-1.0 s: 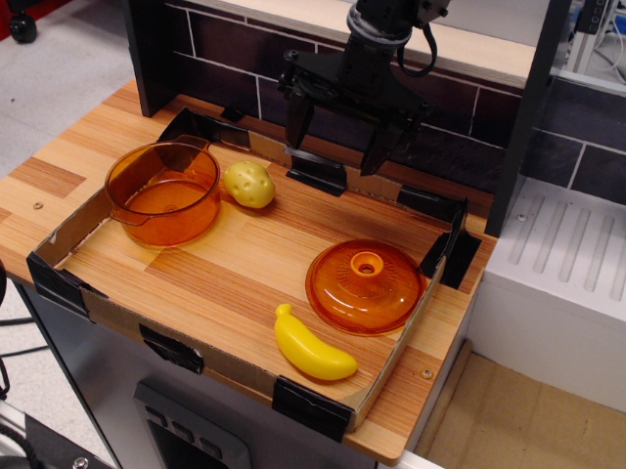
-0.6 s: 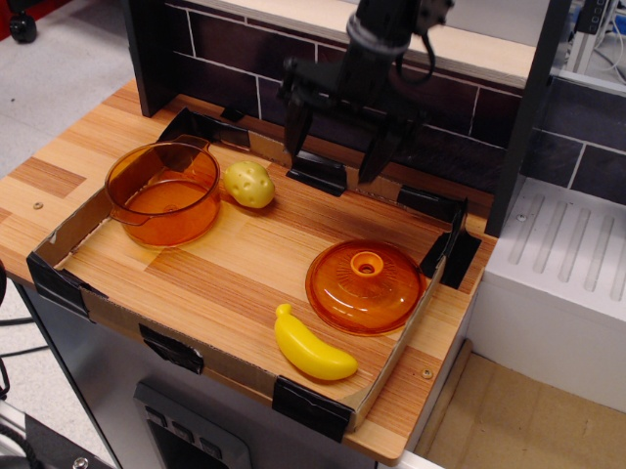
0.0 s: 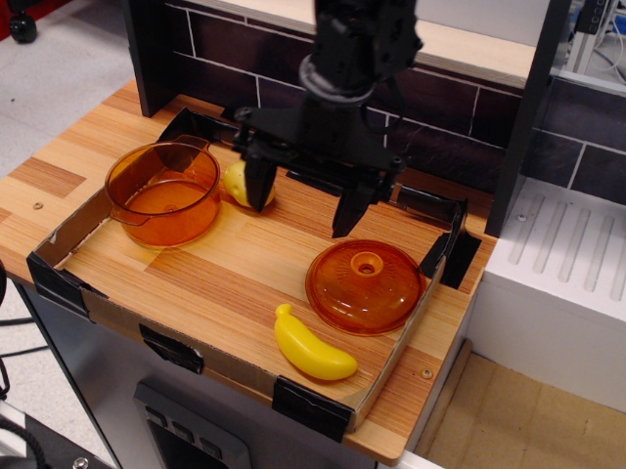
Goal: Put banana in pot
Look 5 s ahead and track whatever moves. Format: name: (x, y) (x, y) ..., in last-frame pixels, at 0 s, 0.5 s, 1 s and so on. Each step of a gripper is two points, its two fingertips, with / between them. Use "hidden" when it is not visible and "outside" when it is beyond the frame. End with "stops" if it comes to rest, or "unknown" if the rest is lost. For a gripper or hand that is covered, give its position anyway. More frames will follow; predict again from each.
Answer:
yellow toy banana: (310, 350) (310, 350) (310, 350) (310, 350) (310, 354) (298, 357) (289, 314) (252, 223) (194, 139) (170, 142) (159, 163)
black robot gripper: (257, 211)/(338, 236) (250, 280)/(341, 287) (250, 333)/(340, 319) (251, 358)/(340, 341) (251, 376)/(337, 358) (255, 377)/(318, 363) (260, 335)/(308, 320) (226, 248)/(272, 227) (173, 167)/(212, 144) (147, 168)/(185, 146) (136, 186)/(170, 164)

